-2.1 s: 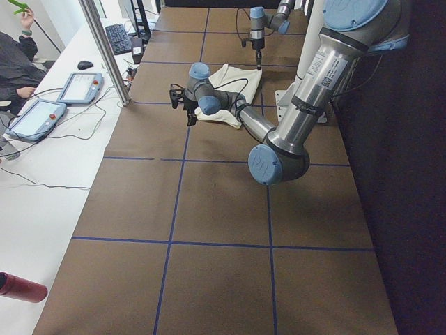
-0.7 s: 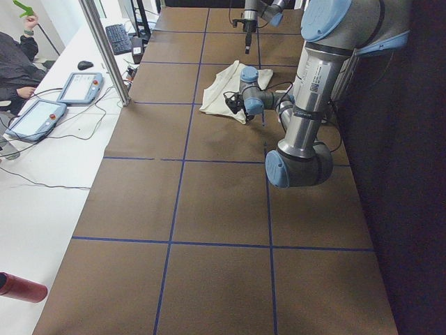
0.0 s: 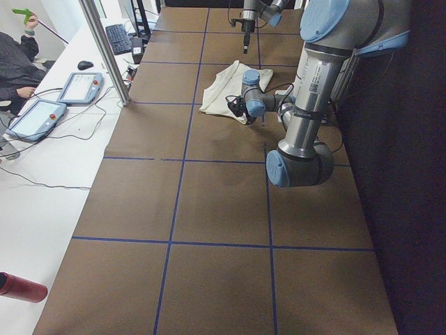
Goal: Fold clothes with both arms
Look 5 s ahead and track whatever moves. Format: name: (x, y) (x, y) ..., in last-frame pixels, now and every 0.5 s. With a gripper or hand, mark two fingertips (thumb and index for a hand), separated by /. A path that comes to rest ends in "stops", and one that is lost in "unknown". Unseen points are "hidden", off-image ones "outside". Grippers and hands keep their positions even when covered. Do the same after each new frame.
cream cloth garment: (234, 91) (234, 91) (231, 92) (226, 95) (219, 99) (213, 103) (209, 103) stops
robot's left gripper: (248, 124)/(242, 116) (245, 122)/(244, 121) (240, 122)/(240, 122) (214, 121)/(214, 121) (183, 115)/(183, 115) (168, 115)/(168, 114) (166, 119)/(165, 117) (168, 122)/(166, 109) (185, 113)/(184, 99) (197, 108)/(196, 93) (199, 108)/(197, 93)
robot's right gripper: (245, 54)/(244, 54) (244, 54)/(244, 54) (244, 55)/(244, 55) (243, 55)/(243, 55) (240, 55)/(241, 54) (239, 56)/(240, 55) (239, 57)/(239, 56) (233, 61)/(235, 59) (232, 74)/(233, 68) (240, 90)/(241, 81) (244, 95)/(244, 85)

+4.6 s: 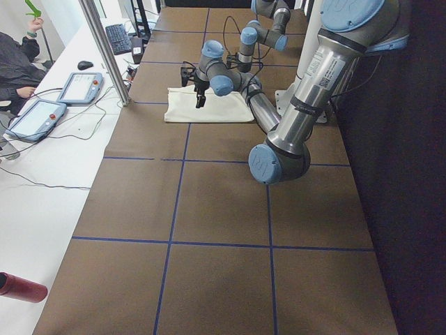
robot's left gripper: (197, 108)/(196, 93) (199, 108)/(197, 93) (200, 109)/(198, 94) (200, 110)/(198, 95) (201, 110)/(199, 95) (201, 109)/(199, 94) (204, 109)/(202, 94) (204, 109)/(203, 94) (204, 110)/(203, 95) (204, 111)/(203, 96) (221, 112)/(215, 98)
robot's right gripper: (241, 92)/(242, 82) (244, 95)/(245, 85) (246, 95)/(246, 84) (246, 95)/(246, 83) (246, 94)/(246, 82) (245, 92)/(245, 81) (244, 88)/(244, 76) (239, 83)/(239, 71) (229, 80)/(229, 68) (220, 87)/(220, 76) (225, 81)/(224, 72)

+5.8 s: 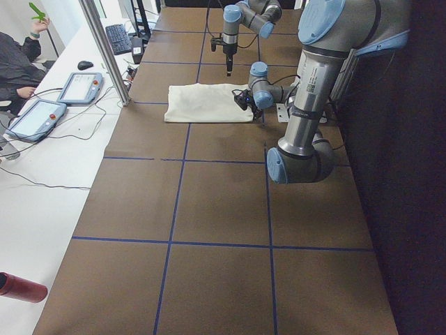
robot's left gripper: (254, 119)/(245, 111) (254, 121)/(247, 114) (254, 122)/(248, 115) (255, 122)/(249, 116) stops
robot's right gripper: (228, 76)/(228, 68) (228, 76)/(228, 68) (228, 76)/(228, 68) (228, 76)/(227, 67) (227, 75)/(227, 67) (227, 75)/(227, 66) (232, 80)/(235, 71) (238, 87)/(245, 80) (242, 93)/(250, 86) stops

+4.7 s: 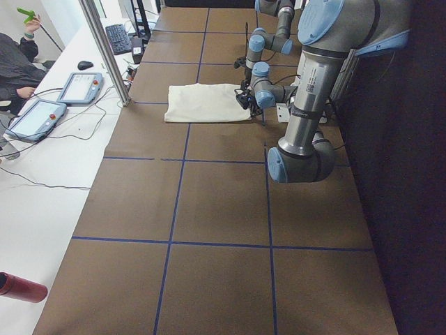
cream cloth garment: (208, 103) (208, 103) (208, 103) (208, 103) (208, 103) (208, 103) (209, 103) (209, 102) (218, 104) (225, 106) (221, 107)
green-handled reacher stick: (40, 27) (40, 27) (40, 28) (40, 28) (42, 27) (36, 17) (33, 13) (33, 15) (30, 18) (29, 21) (34, 21)
robot's left gripper: (252, 116)/(252, 116) (252, 116)/(252, 116) (252, 116)/(252, 116) (252, 116)/(252, 116) (252, 116)/(252, 116) (252, 116)/(252, 116) (252, 116)/(252, 116) (252, 115)/(252, 115) (260, 108)/(260, 107) (276, 105)/(276, 104) (263, 101)/(263, 101)
robot's right gripper: (244, 95)/(251, 88) (244, 95)/(252, 88) (244, 94)/(252, 87) (244, 94)/(252, 87) (245, 94)/(251, 89) (245, 94)/(250, 89) (246, 92)/(247, 92) (245, 91)/(246, 91) (248, 87)/(249, 87) (263, 82)/(263, 82) (248, 84)/(248, 84)

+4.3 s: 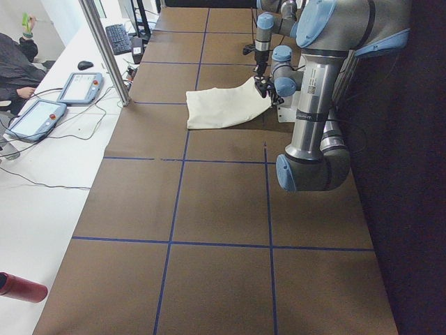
cream cloth garment: (227, 105) (223, 107) (218, 108) (214, 109) (211, 109) (209, 109) (208, 109) (208, 109) (208, 109) (211, 109) (214, 109)
green-handled reacher stick: (26, 21) (32, 21) (37, 20) (37, 19) (32, 18) (33, 19) (39, 23) (41, 23) (42, 23) (40, 21) (38, 18)
human hand on the right: (29, 20)/(31, 17) (29, 20)/(32, 16) (30, 19)/(34, 16) (31, 18)/(35, 15) (31, 16)/(35, 13) (33, 17)/(37, 14) (36, 19)/(40, 17) (38, 21)/(42, 18) (40, 22)/(44, 19) (37, 21)/(41, 18) (35, 20)/(39, 17)
robot's left gripper: (273, 106)/(272, 105) (273, 103)/(273, 102) (243, 101)/(243, 101) (206, 105)/(206, 104) (193, 121)/(190, 114) (193, 121)/(189, 106) (199, 120)/(196, 104) (206, 122)/(203, 107) (215, 118)/(212, 103) (228, 118)/(225, 102) (244, 119)/(241, 103)
robot's right gripper: (258, 83)/(259, 83) (258, 84)/(258, 84) (231, 84)/(232, 84) (203, 89)/(204, 89) (191, 91)/(196, 88) (180, 80)/(189, 75) (176, 65)/(185, 61) (177, 57)/(185, 53) stops

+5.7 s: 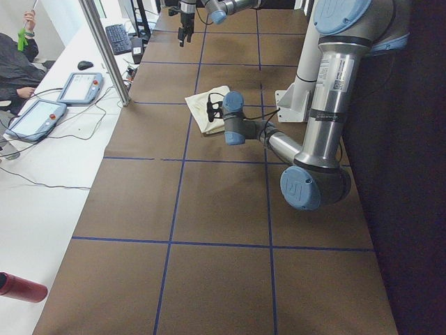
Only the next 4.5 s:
human hand on the right: (29, 15)/(33, 11) (28, 14)/(32, 11) (28, 14)/(31, 10) (27, 14)/(30, 10) (27, 14)/(29, 9) (27, 15)/(28, 9) (34, 20)/(39, 17) stops
robot's left gripper: (228, 125)/(226, 108) (185, 144)/(187, 126) (152, 187)/(162, 169) (158, 237)/(174, 216) (164, 257)/(177, 233) (176, 253)/(184, 228) (181, 249)/(187, 224) stops
robot's right gripper: (182, 47)/(188, 43) (187, 35)/(190, 29) (200, 19)/(200, 14) (213, 8)/(213, 3) (215, 8)/(216, 3) stops

